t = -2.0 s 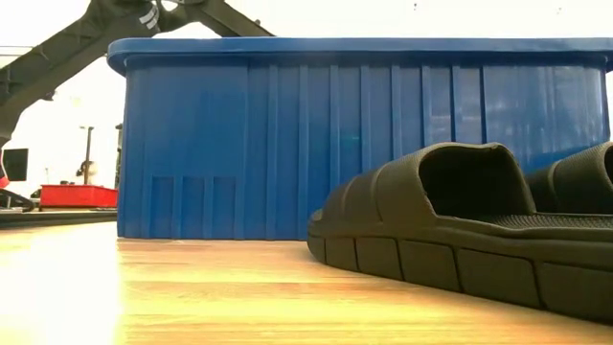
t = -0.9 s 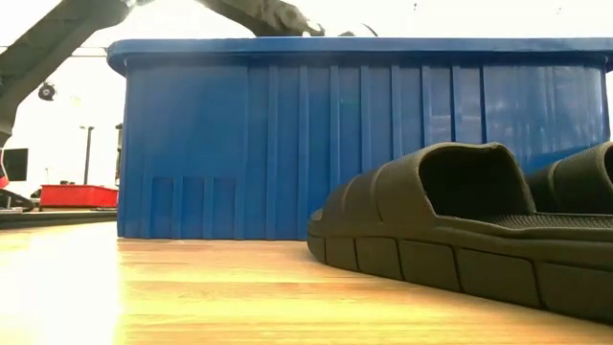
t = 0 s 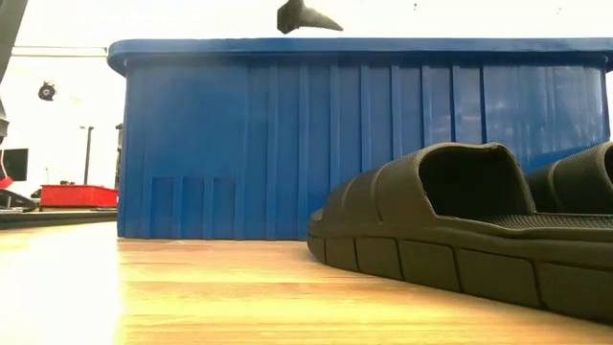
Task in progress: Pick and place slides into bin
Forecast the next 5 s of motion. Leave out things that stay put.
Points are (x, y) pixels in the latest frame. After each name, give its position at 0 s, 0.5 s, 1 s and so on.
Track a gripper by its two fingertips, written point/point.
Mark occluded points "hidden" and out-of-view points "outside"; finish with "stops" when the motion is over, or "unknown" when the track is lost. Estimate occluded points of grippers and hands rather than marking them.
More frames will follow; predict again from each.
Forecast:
left gripper: (343, 30)/(339, 27) outside outside outside outside outside (223, 16)/(227, 9) (223, 20)/(226, 13) (224, 26)/(228, 19) stops

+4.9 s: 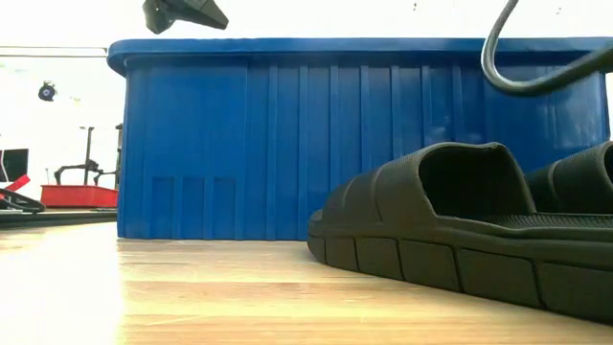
black slide sandal: hidden hidden hidden hidden hidden hidden (343, 8) (347, 23) hidden hidden hidden
left gripper: (224, 28)/(228, 21) (224, 28)/(228, 21) (225, 28)/(229, 21) (227, 24)/(231, 17) (229, 20)/(233, 12) (231, 16)/(235, 9) outside outside outside outside outside
right gripper: outside outside outside outside outside outside outside (359, 54)/(366, 56) (351, 90)/(359, 92) (345, 109)/(353, 111) (341, 136)/(349, 138)

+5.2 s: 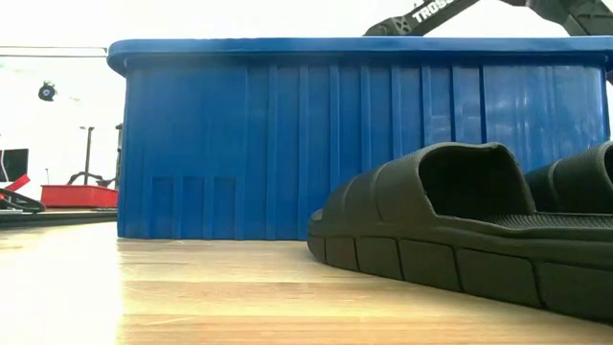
right gripper: (340, 149)/(348, 150) (337, 151)/(351, 153) (342, 137)/(360, 139) (347, 123)/(370, 125) (351, 113)/(377, 115) (352, 108)/(379, 110) (352, 103)/(380, 105) outside outside outside outside

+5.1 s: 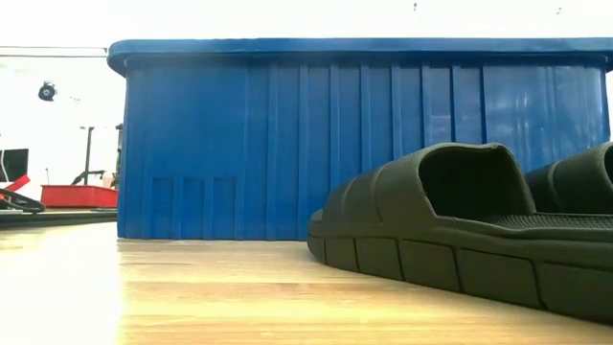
black slide sandal: (582, 199) (582, 199) (582, 199) (582, 199) (582, 199) (580, 198) (575, 199) (581, 182) (562, 114) hidden hidden
right gripper: outside outside outside outside (588, 108)/(611, 116) (596, 168)/(611, 187) (561, 174)/(608, 196) (589, 137)/(605, 149) (601, 103)/(611, 113) outside outside

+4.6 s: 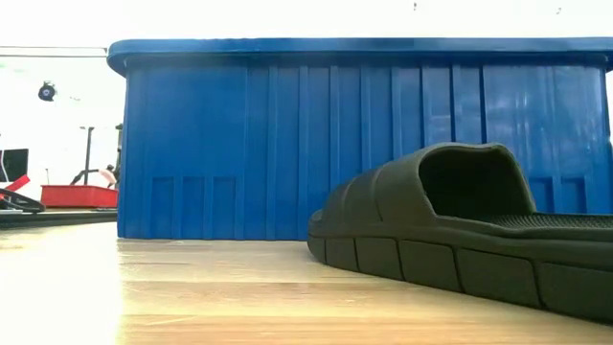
blue plastic bin: (366, 139) (366, 139) (366, 139) (364, 139) (363, 139) (359, 139) (354, 139) (349, 139) (344, 139) stops
right gripper: outside outside (320, 48)/(328, 50) (298, 70)/(306, 72) (277, 92)/(284, 94) (266, 104)/(273, 105) (261, 110)/(269, 112) (257, 123)/(265, 125) (257, 144)/(268, 146) (255, 144)/(271, 146) (252, 139)/(275, 141)

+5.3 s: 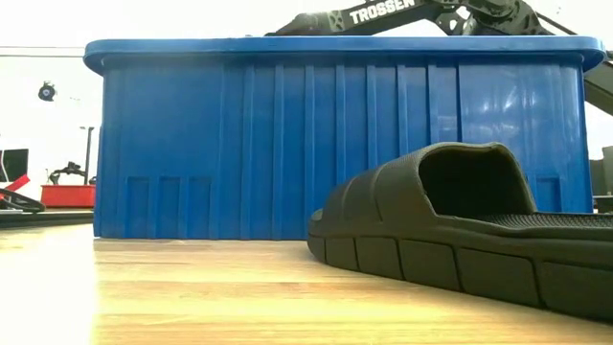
black slide sandal: (477, 230) (477, 230) (477, 230) (477, 230) (477, 230) (477, 230) (477, 230) (476, 230) (475, 231) (468, 236) (458, 244)
right gripper: (251, 136)/(278, 138) (249, 120)/(278, 122) (251, 81)/(280, 83) outside outside outside outside outside outside (406, 162)/(458, 196) (385, 149)/(406, 171)

